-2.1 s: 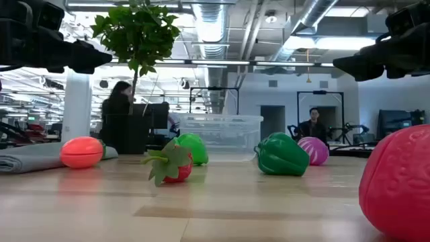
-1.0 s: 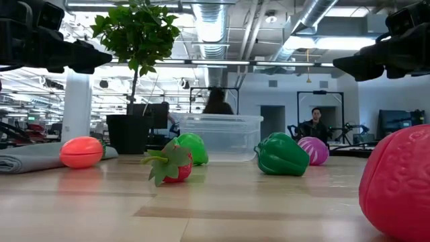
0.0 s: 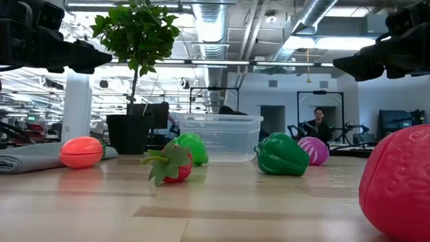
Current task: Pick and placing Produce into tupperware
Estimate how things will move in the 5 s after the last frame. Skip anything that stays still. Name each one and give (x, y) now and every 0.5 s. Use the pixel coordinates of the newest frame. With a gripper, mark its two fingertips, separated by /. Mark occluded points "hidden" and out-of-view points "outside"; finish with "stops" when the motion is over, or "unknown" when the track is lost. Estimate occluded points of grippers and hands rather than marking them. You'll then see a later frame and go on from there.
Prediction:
robot's left gripper: (110, 58)/(98, 56) (110, 58)/(98, 56) (110, 59)/(97, 54) (110, 60)/(98, 54) (115, 61)/(107, 57) (113, 62)/(104, 55) stops
robot's right gripper: (361, 52)/(333, 63) (361, 52)/(333, 63) (361, 51)/(333, 63) (358, 46)/(332, 66) (350, 45)/(330, 66) (341, 49)/(328, 70) (337, 53)/(328, 73) (346, 45)/(329, 71) (332, 60)/(321, 73) (294, 38)/(285, 52) (292, 93)/(294, 99)

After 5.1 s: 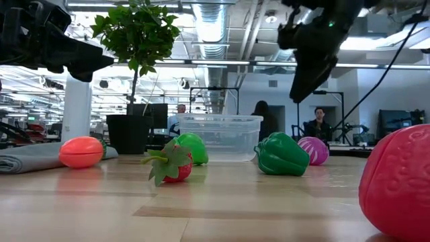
purple striped toy onion: (312, 151) (312, 151) (312, 151) (312, 151) (312, 151) (313, 151) (314, 151) (314, 151) (314, 151) (318, 151) (323, 151)
robot's left gripper: (112, 61)/(101, 54) (112, 61)/(101, 55) (111, 61)/(99, 54) (111, 66)/(100, 59) (112, 70)/(100, 63) (111, 70)/(100, 63) (111, 71)/(100, 64) (111, 71)/(100, 65) (111, 71)/(99, 64) (111, 74)/(99, 67) (111, 76)/(99, 69)
robot's right gripper: (291, 99)/(295, 104) (297, 111)/(310, 114) (288, 109)/(306, 115) (295, 133)/(309, 133) (298, 133)/(312, 133) (299, 135)/(314, 134) (303, 152)/(316, 148) (304, 152)/(316, 149) (306, 155)/(318, 150) (312, 165)/(322, 158) (313, 165)/(322, 159)

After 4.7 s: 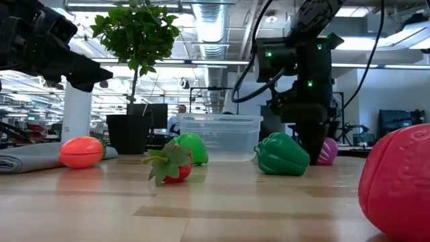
purple striped toy onion: (322, 151) (323, 151) (312, 135) (297, 115) (283, 95) (250, 82) (227, 84) (217, 99) (211, 116) (209, 117) (218, 140)
robot's right gripper: (311, 165)/(321, 158) (317, 165)/(325, 158) (317, 161)/(325, 155) (308, 136)/(314, 132) (275, 106)/(281, 104) (240, 87)/(246, 87) (212, 87)/(218, 86) (208, 103)/(215, 105) (199, 122)/(206, 123) (197, 119)/(203, 123) (196, 114)/(204, 119)

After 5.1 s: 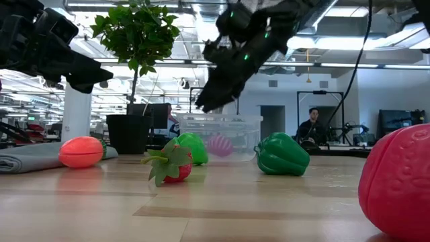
robot's left gripper: (111, 76)/(99, 69) (116, 67)/(107, 63) (116, 69)/(106, 65) (116, 71)/(106, 66) (115, 71)/(106, 66) (115, 75)/(105, 70) (115, 75)/(107, 71) (115, 75)/(107, 70) (110, 76)/(97, 68) stops
robot's right gripper: (196, 103)/(203, 109) (266, 36)/(262, 53) (360, 5)/(351, 25) outside outside outside outside outside outside outside outside

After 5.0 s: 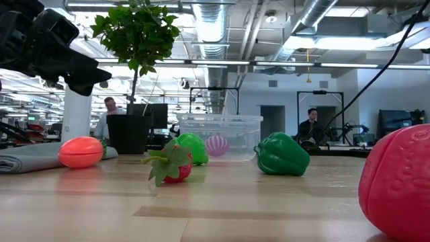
pale orange toy peach: hidden hidden hidden hidden (388, 63) (311, 52) (279, 59) (278, 52) (271, 71) (249, 91) (232, 108)
robot's right gripper: outside outside outside outside (372, 97)/(383, 96) (271, 63)/(287, 60) (261, 76)/(275, 65) (262, 66)/(279, 60) (252, 76)/(268, 78) (226, 84)/(239, 91) (214, 109)/(227, 114)

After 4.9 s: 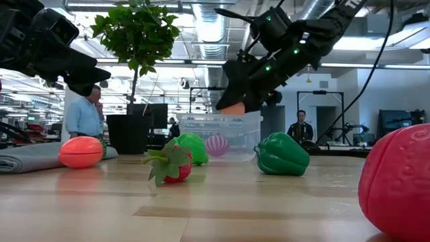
purple striped toy onion: (216, 146) (216, 146) (216, 146) (209, 146) (205, 146) stops
pale orange toy peach: (232, 108) (231, 109) (230, 110) (229, 132) (231, 146) stops
robot's right gripper: (215, 107)/(228, 113) (214, 109)/(227, 115) (214, 110)/(227, 115) (212, 108)/(228, 116) (212, 100)/(226, 108) (259, 87)/(271, 94) (318, 87)/(327, 99) (389, 75)/(385, 100) (421, 79)/(408, 108) outside outside

